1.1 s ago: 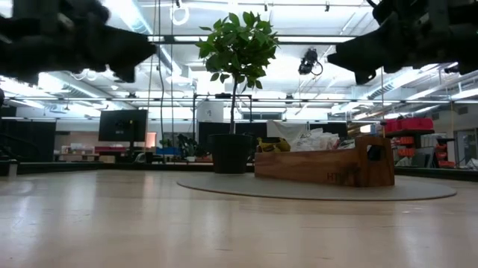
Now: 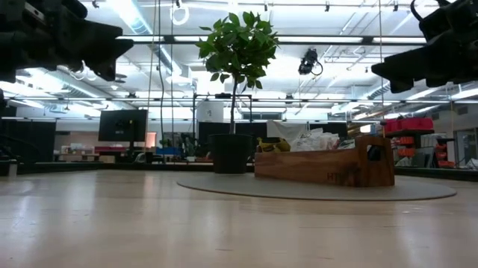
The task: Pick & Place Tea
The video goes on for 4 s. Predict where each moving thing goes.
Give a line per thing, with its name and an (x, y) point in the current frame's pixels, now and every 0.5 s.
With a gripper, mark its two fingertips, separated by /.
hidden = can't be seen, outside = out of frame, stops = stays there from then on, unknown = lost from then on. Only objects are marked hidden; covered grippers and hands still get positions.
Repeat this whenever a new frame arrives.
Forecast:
robot's left gripper: (134, 45)/(123, 34) (119, 57)/(106, 48) (114, 56)/(101, 49) (116, 58)/(103, 50) (116, 54)/(103, 46) stops
robot's right gripper: (384, 63)/(371, 70) (394, 62)/(380, 68) stops

